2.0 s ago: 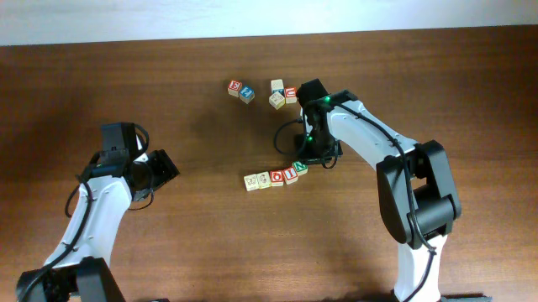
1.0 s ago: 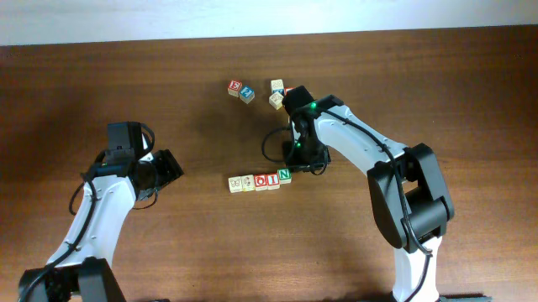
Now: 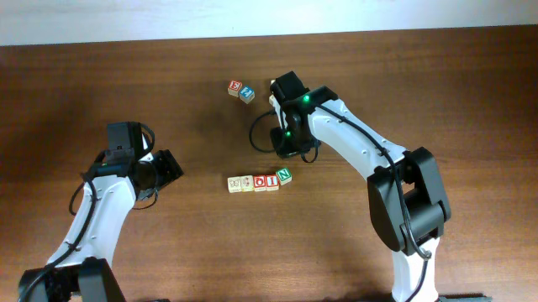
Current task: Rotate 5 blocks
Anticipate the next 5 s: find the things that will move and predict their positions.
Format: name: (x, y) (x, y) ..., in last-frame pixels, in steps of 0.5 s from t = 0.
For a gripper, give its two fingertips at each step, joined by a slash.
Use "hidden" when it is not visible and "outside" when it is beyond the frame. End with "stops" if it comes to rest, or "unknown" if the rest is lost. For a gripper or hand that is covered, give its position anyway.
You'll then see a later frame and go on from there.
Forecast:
robot's left gripper: (156, 181)/(176, 167) (156, 182)/(176, 168) (156, 182)/(176, 168) (156, 182)/(176, 168) (168, 169)/(191, 160) (131, 160)/(158, 145) (127, 173)/(152, 157) (127, 173)/(152, 157) (127, 173)/(152, 157) (134, 171)/(156, 158) (140, 162)/(178, 148)
robot's right gripper: (283, 153)/(287, 152) (280, 165)/(282, 164) (284, 168)/(286, 167) (282, 171)/(285, 171) (277, 136)/(291, 134) (233, 159)/(246, 155) (234, 171)/(238, 169) (237, 173)/(241, 172) (238, 174)/(241, 173) (241, 139)/(250, 136) (327, 101)/(348, 96)

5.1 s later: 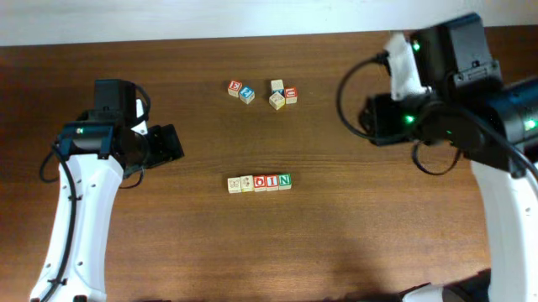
robot's left gripper: (140, 162)/(177, 147) (196, 173)/(196, 173) (219, 180)/(219, 180) (227, 186)/(227, 186) (227, 184)/(227, 184) (227, 184)/(227, 184) (228, 184)/(228, 184) (229, 182)/(229, 182) (228, 186)/(228, 186) (226, 186)/(226, 186) (219, 186)/(219, 186)
robot's right gripper: (359, 121)/(377, 119) (316, 168)/(317, 168) (307, 173)/(308, 173) (306, 177)/(306, 177) (301, 180)/(301, 180) (294, 182)/(294, 182) (294, 183)/(294, 183) (294, 183)/(294, 183) (294, 183)/(294, 183) (290, 182)/(291, 182) (282, 179)/(283, 179)

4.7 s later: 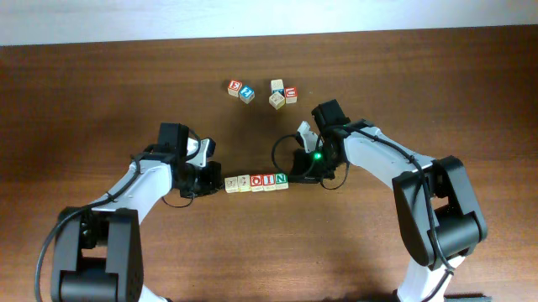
wooden block with round picture: (231, 185) (226, 184) (223, 184) (220, 184) (231, 183) (241, 182) (242, 182) (242, 182) (241, 182) (240, 182) hidden
wooden block with small picture: (244, 183) (239, 182) (235, 182) (232, 182) (240, 182) (252, 179) (254, 178) (254, 178) (253, 178) (252, 179) hidden
red letter O block: (256, 183) (251, 182) (247, 182) (244, 181) hidden (267, 180) (267, 180) (267, 180) (266, 180) (266, 180) hidden
red letter I block: (269, 182) (264, 182) (260, 181) (256, 180) hidden (284, 205) (284, 205) (287, 196) (284, 183) (279, 178) hidden
green letter N block: (282, 180) (276, 180) (272, 180) (269, 178) (266, 179) (241, 209) (235, 216) stops
robot's left gripper: (224, 185)/(224, 185) (217, 186)/(217, 186) (217, 185)/(217, 185) (215, 186)/(215, 186) (213, 186)/(213, 186) (234, 186)/(234, 186) (179, 150)/(182, 149) (173, 150)/(178, 149) (173, 152)/(178, 150) (173, 152)/(178, 150) (139, 158)/(147, 154)
robot's right gripper: (288, 180)/(288, 180) (280, 181)/(281, 181) (280, 181)/(280, 181) (274, 176)/(275, 176) (260, 170)/(260, 170) (253, 180)/(253, 180) (273, 200)/(303, 200) (279, 204)/(292, 205) (277, 177)/(284, 176) (269, 177)/(290, 173) (226, 212)/(246, 196)

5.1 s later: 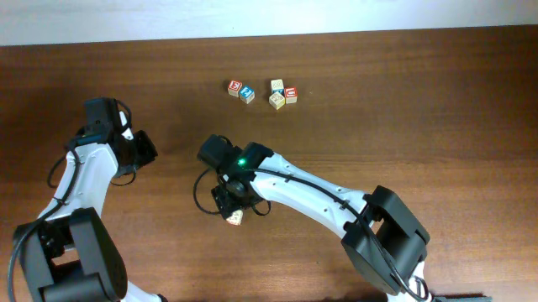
wooden block with round picture: hidden hidden (240, 182) (240, 182) (239, 183) (239, 183) (236, 183) (230, 184) stops
wooden block with small picture: hidden hidden (252, 179) (252, 179) (251, 179) (250, 179) (248, 179) (242, 180) stops
red letter O block: hidden hidden (266, 180) (265, 180) (265, 180) (264, 180) (262, 181) (256, 182) stops
red letter I block: hidden hidden hidden (279, 178) (277, 178) (277, 179) (274, 179) (267, 181) stops
green letter N block: (235, 216) (246, 213) (282, 189) (299, 169) (295, 172) (292, 174) (288, 175) (280, 179) stops
robot's left gripper: (139, 158)/(147, 154) (139, 159)/(147, 155) (141, 160)/(147, 156) (165, 157)/(171, 154) (169, 156)/(176, 154) (171, 156)/(177, 154) (171, 156)/(177, 154) (171, 156)/(177, 154) (168, 153)/(176, 150) (155, 155)/(161, 152) (155, 157)/(161, 154)
robot's right gripper: (226, 209)/(253, 196) (239, 216)/(251, 213) (284, 172)/(294, 171) (291, 165)/(299, 164) (283, 174)/(301, 171) (307, 158)/(308, 157) (296, 167)/(297, 167) (287, 175)/(289, 175) (252, 145)/(261, 143) (235, 163)/(235, 163) (238, 170)/(238, 170)

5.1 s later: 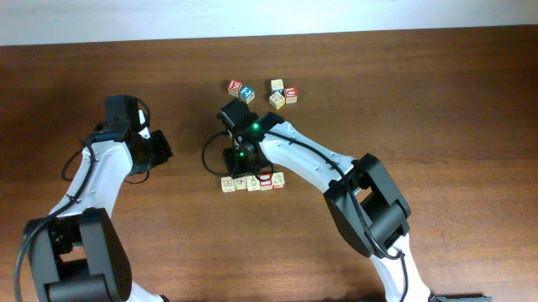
robot's left gripper: (155, 157)/(161, 154) (155, 157)/(161, 154) (156, 160)/(162, 158) (156, 161)/(162, 158) (169, 169)/(169, 169) (203, 175)/(203, 175) (217, 183)/(217, 183) (221, 177)/(221, 177) (215, 181)/(215, 181) (217, 179)/(217, 179) (219, 180)/(219, 180)
robot's right gripper: (237, 172)/(238, 172) (236, 159)/(242, 158) (240, 194)/(240, 194) (239, 193)/(240, 193) (274, 146)/(279, 145) (294, 170)/(295, 170) (294, 170)/(295, 170) (294, 173)/(297, 173) (298, 175)/(304, 176) (295, 173)/(295, 173) (295, 174)/(295, 174)

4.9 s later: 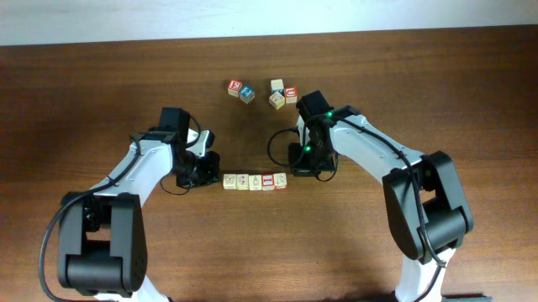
robot's right gripper: (295, 174)/(295, 174) (296, 175)/(296, 175) (293, 178)/(294, 178) (293, 178)/(294, 178) (293, 178)/(294, 178) (293, 178)/(294, 178) (294, 182)/(294, 183) (292, 182)/(293, 182) (288, 180)/(288, 180) (281, 178)/(282, 178) (281, 176)/(281, 176)

